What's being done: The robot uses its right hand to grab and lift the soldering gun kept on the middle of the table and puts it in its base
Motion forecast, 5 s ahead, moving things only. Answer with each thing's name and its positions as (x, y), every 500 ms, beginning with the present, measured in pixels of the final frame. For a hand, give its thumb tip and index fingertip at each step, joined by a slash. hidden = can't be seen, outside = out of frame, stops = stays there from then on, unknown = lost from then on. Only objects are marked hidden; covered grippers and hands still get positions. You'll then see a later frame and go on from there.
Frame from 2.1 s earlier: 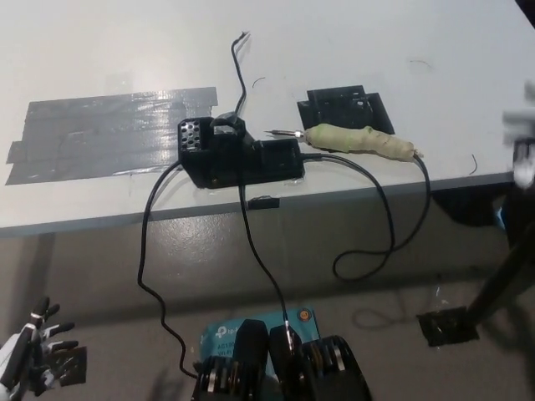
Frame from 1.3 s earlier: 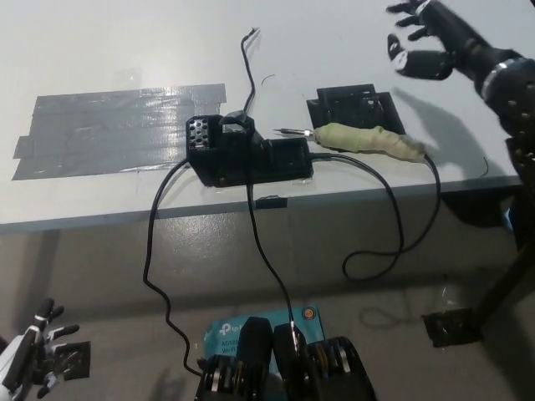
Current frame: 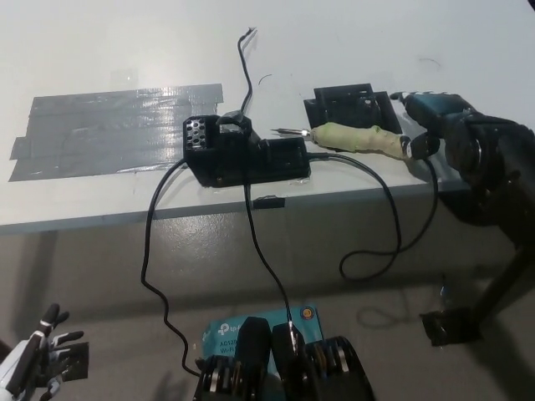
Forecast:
soldering iron with yellow-green taped handle: (356, 140) (355, 138) (354, 138) (354, 139) (354, 139) (354, 139) (354, 141) (352, 142) (349, 143) (345, 142) (345, 142)
left robot hand: (43, 399)/(55, 305) (45, 399)/(58, 306) (48, 399)/(57, 311) (48, 399)/(63, 314) (48, 399)/(72, 311) (50, 394)/(77, 305) (52, 389)/(81, 300) (53, 388)/(79, 297) (56, 388)/(76, 295) (63, 387)/(80, 293) (75, 383)/(93, 289)
right robot hand: (403, 139)/(390, 96) (401, 138)/(392, 106) (393, 140)/(383, 105) (384, 140)/(375, 105) (380, 141)/(373, 110) (380, 150)/(373, 121) (379, 165)/(374, 125) (384, 169)/(381, 125) (392, 167)/(388, 127) (386, 166)/(383, 126) (384, 164)/(380, 125)

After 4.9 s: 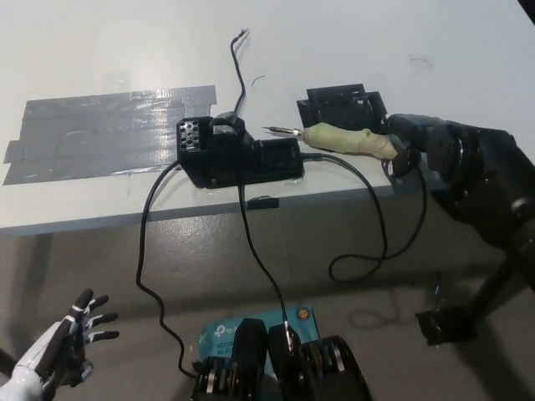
soldering iron with yellow-green taped handle: (345, 142) (342, 142) (342, 142) (341, 145) (348, 142) (367, 130) (371, 119) (368, 109) (354, 88) (330, 83) (333, 84)
left robot hand: (72, 384)/(89, 290) (86, 378)/(108, 285) (99, 378)/(125, 287) (103, 377)/(143, 293) (97, 382)/(141, 299) (95, 384)/(140, 301) (92, 386)/(130, 298) (88, 393)/(128, 305) (87, 393)/(128, 307) (84, 394)/(125, 307) (84, 394)/(123, 306)
right robot hand: (385, 164)/(382, 124) (376, 165)/(374, 129) (375, 161)/(372, 130) (377, 164)/(369, 135) (381, 162)/(373, 134) (395, 156)/(397, 125) (405, 146)/(406, 117) (410, 129)/(405, 100) (402, 102)/(394, 74) (381, 94)/(368, 64) (387, 94)/(371, 63)

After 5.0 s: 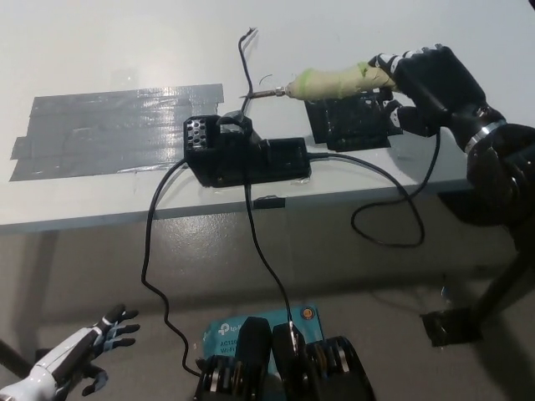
soldering iron with yellow-green taped handle: (333, 84) (327, 87) (322, 101) (321, 116) (313, 119) (311, 119) (311, 115) (294, 107) (300, 110) (302, 112) (294, 113)
left robot hand: (84, 394)/(123, 306) (83, 392)/(122, 304) (83, 388)/(123, 301) (84, 388)/(125, 302) (85, 390)/(128, 303) (86, 392)/(129, 304) (87, 393)/(130, 306) (91, 393)/(136, 308) (92, 389)/(138, 304) (93, 388)/(139, 303) (95, 390)/(142, 306)
right robot hand: (387, 94)/(371, 63) (381, 95)/(364, 65) (378, 115)/(358, 79) (380, 134)/(363, 97) (371, 137)/(353, 99) (369, 138)/(351, 100) (369, 133)/(348, 95) (352, 118)/(327, 84) (358, 119)/(333, 89) (359, 118)/(333, 89) (351, 120)/(324, 91)

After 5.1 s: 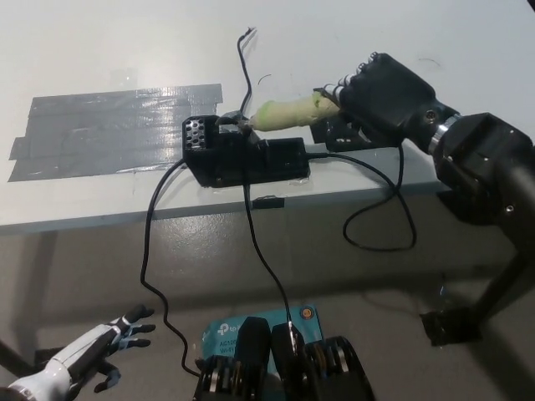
soldering iron with yellow-green taped handle: (293, 113) (284, 110) (273, 102) (265, 97) (260, 99) (264, 99) (272, 97) (277, 95) (277, 96) (270, 98) (272, 97)
left robot hand: (95, 390)/(143, 307) (96, 388)/(144, 304) (98, 385)/(147, 303) (100, 387)/(150, 304) (100, 388)/(152, 305) (100, 390)/(152, 307) (98, 397)/(149, 315) (97, 399)/(145, 323) (96, 399)/(144, 330) (92, 399)/(139, 335) (82, 399)/(118, 321)
right robot hand: (349, 120)/(322, 91) (341, 116)/(312, 87) (325, 103)/(294, 75) (314, 96)/(284, 67) (307, 99)/(275, 67) (297, 110)/(256, 67) (280, 133)/(237, 89) (285, 141)/(229, 82) (365, 200)/(320, 142) (477, 297)/(463, 253) (500, 320)/(505, 307)

